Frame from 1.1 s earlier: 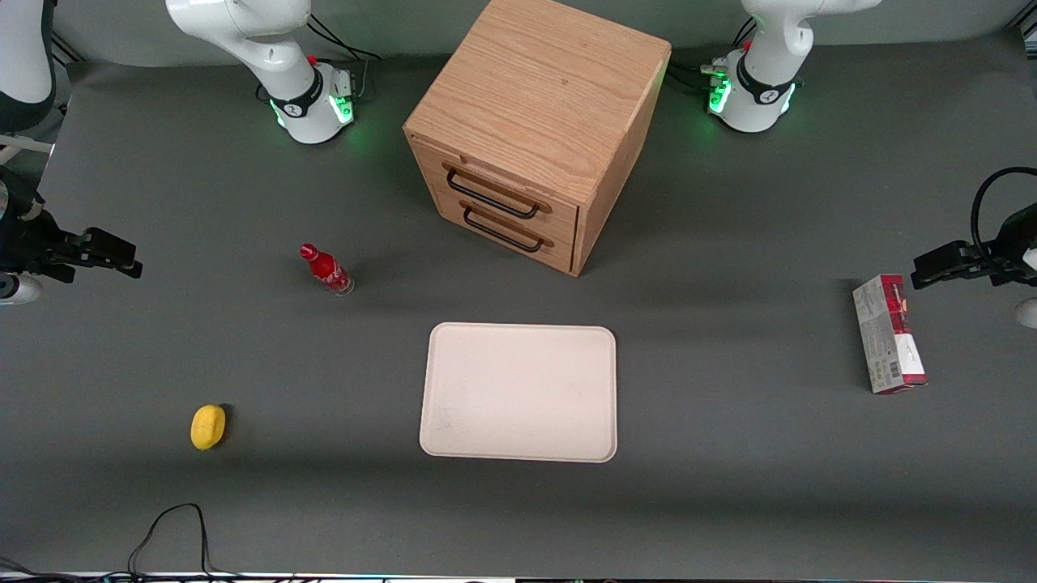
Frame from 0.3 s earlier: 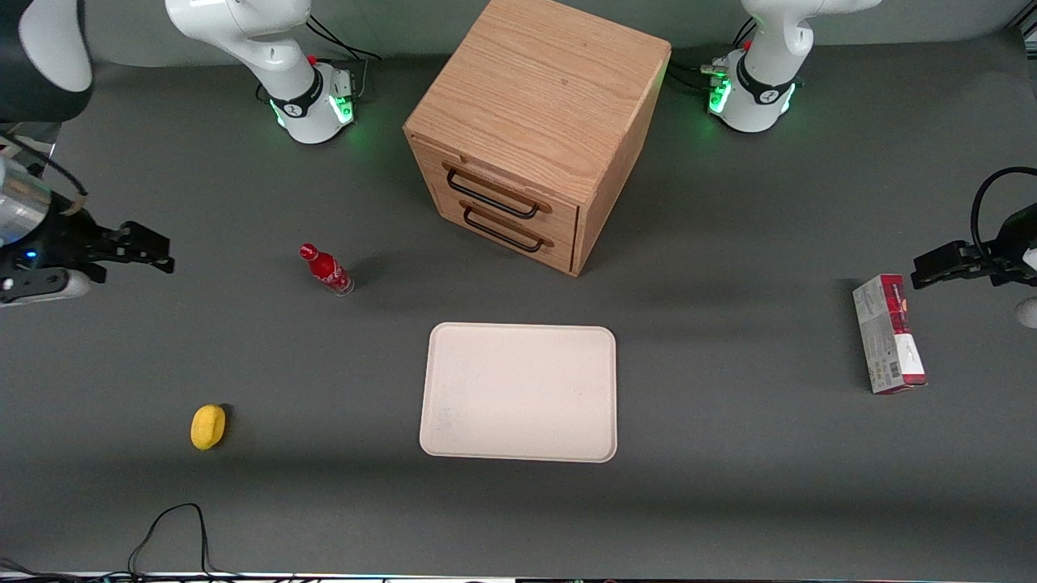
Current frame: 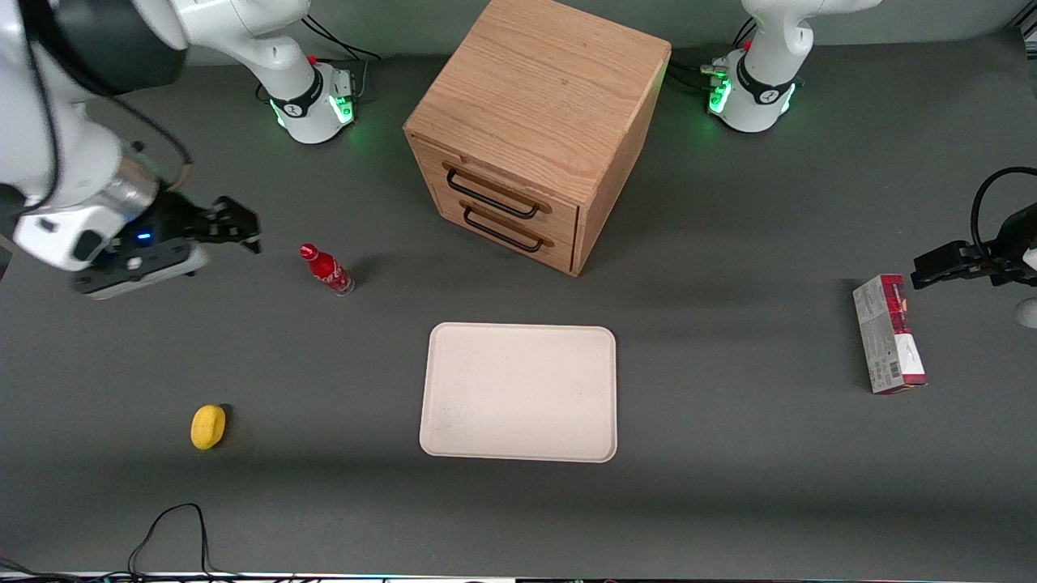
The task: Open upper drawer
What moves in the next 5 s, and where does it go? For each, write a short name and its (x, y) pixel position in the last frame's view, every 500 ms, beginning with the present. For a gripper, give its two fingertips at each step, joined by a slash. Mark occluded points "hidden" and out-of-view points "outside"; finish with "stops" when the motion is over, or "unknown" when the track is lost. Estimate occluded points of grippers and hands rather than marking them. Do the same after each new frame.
wooden upper drawer with black handle: (530, 133) (530, 133) (530, 133) (530, 133) (530, 133) (530, 133) (530, 133) (530, 133) (528, 136) (518, 154) (504, 179)
gripper: (195, 270)/(255, 249) (343, 233)/(393, 198) (413, 209)/(454, 170) (438, 197)/(477, 155) (445, 204)/(479, 158) (457, 221)/(488, 178) (461, 233)/(490, 191) (459, 240)/(487, 200) (459, 245)/(487, 205) (446, 271)/(475, 231) (433, 295)/(463, 254)

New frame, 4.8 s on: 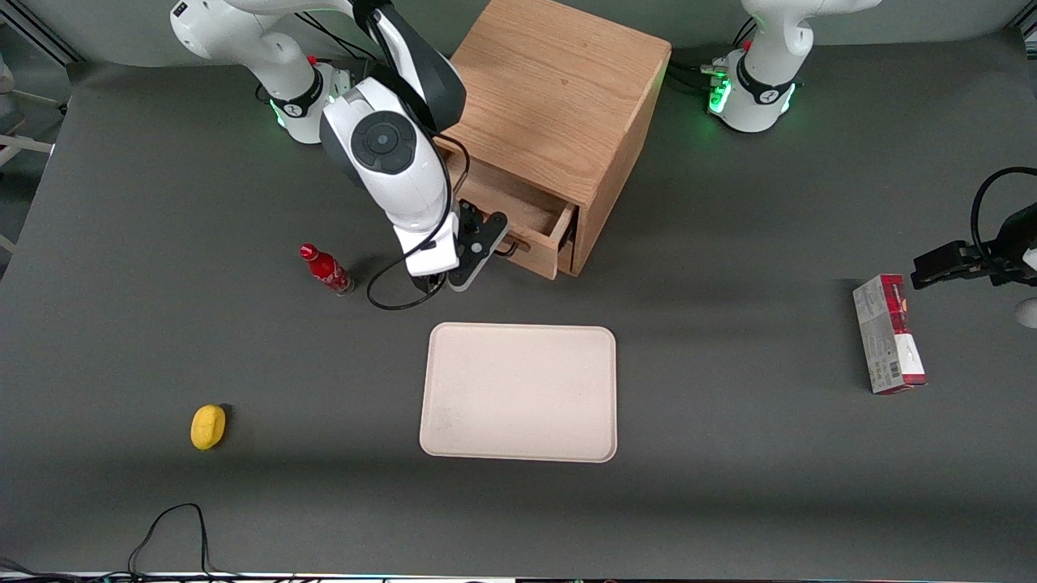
wooden upper drawer with black handle: (510, 168) (498, 192) (489, 207) (480, 222) (473, 235) (468, 243) stops
gripper: (442, 284)/(471, 243) (419, 310)/(448, 267) (413, 326)/(444, 283) (407, 341)/(439, 299) (398, 357)/(431, 315) (387, 367)/(422, 326) (382, 374)/(417, 332) (360, 360)/(400, 313) (268, 317)/(326, 278) (151, 304)/(218, 282) (79, 289)/(141, 277)

